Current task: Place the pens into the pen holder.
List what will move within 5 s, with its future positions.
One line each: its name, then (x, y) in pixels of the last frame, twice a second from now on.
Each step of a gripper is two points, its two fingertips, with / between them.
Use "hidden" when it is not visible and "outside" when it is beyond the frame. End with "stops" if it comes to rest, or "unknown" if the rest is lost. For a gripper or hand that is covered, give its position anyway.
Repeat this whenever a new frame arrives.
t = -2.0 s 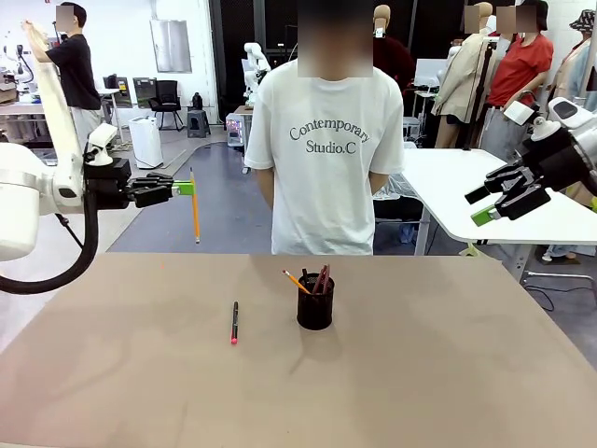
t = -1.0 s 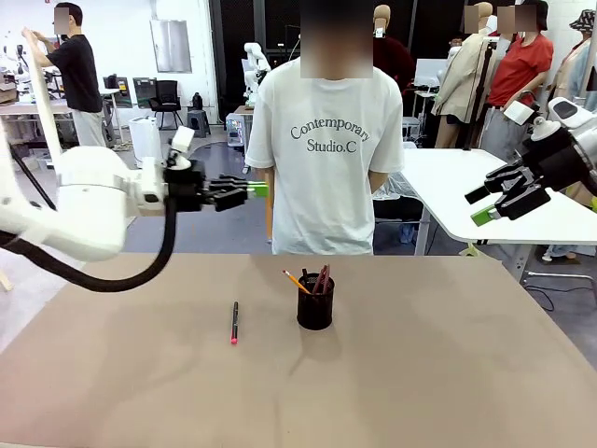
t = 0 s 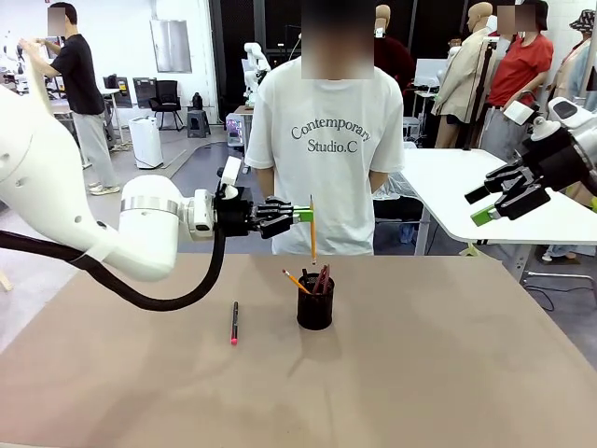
yellow pencil: (312, 229) (314, 239) (317, 256) (316, 267) (316, 280) (315, 295) (313, 296) stops
robot's left gripper: (315, 216)/(315, 214) (317, 226)/(317, 224) (318, 244)/(318, 242) (317, 253)/(317, 251) (319, 261)/(319, 257) (314, 265)/(315, 247) (299, 248)/(300, 223) (296, 249)/(298, 225) (269, 260)/(275, 240) (212, 268)/(222, 254) (189, 279)/(193, 264)

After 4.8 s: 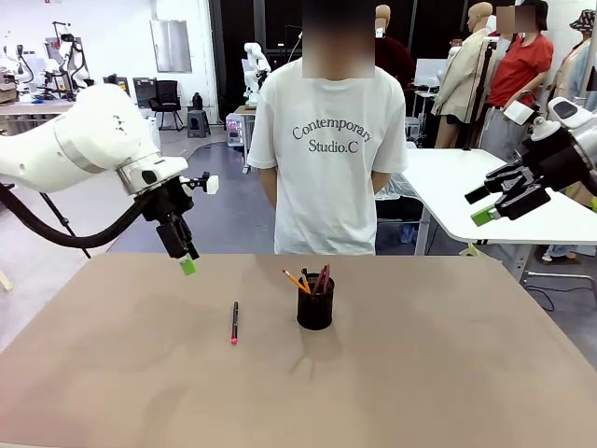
robot's left gripper: (191, 274)/(196, 260) (189, 278)/(193, 264) (182, 286)/(180, 270) (180, 287)/(154, 268) (198, 289)/(161, 276) (219, 293)/(182, 282) (219, 293)/(182, 283) (233, 298)/(196, 291) (246, 310)/(209, 306) (249, 321)/(213, 316) (248, 322)/(211, 318)

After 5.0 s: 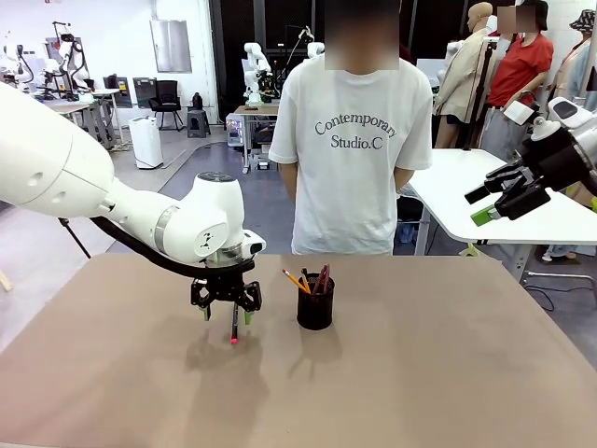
black pen with red end: (234, 323) (234, 323) (234, 323) (235, 316) (235, 304) (236, 293) (273, 246) (290, 223) (287, 222) (293, 224) (305, 228)
robot's left gripper: (248, 322)/(211, 318) (249, 324)/(212, 320) (245, 326)/(214, 323) (236, 325)/(224, 324) (233, 325)/(228, 324) (237, 305)/(232, 305) (270, 255)/(266, 255) (292, 230)/(290, 230) (288, 223)/(285, 222) (295, 224)/(293, 223) (308, 227)/(307, 225)

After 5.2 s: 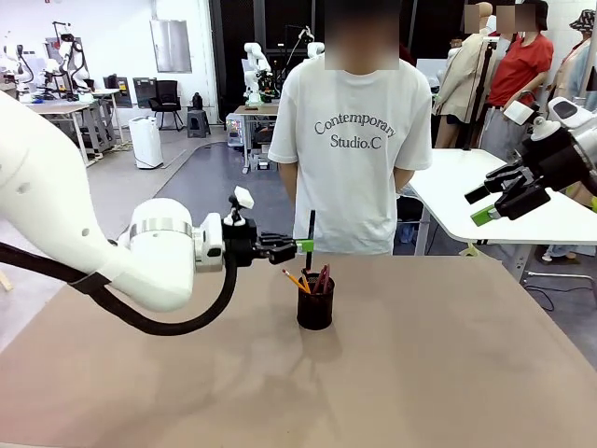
black pen with red end: (311, 241) (318, 250) (323, 273) (323, 297) stops
robot's left gripper: (314, 244)/(312, 242) (322, 253)/(320, 251) (327, 261)/(324, 258) (326, 260)/(316, 249) (315, 254)/(300, 235) (296, 257)/(286, 238) (248, 251)/(252, 231) (211, 225)/(221, 204) (193, 214)/(195, 191) (188, 218)/(188, 196) (191, 228)/(190, 207)

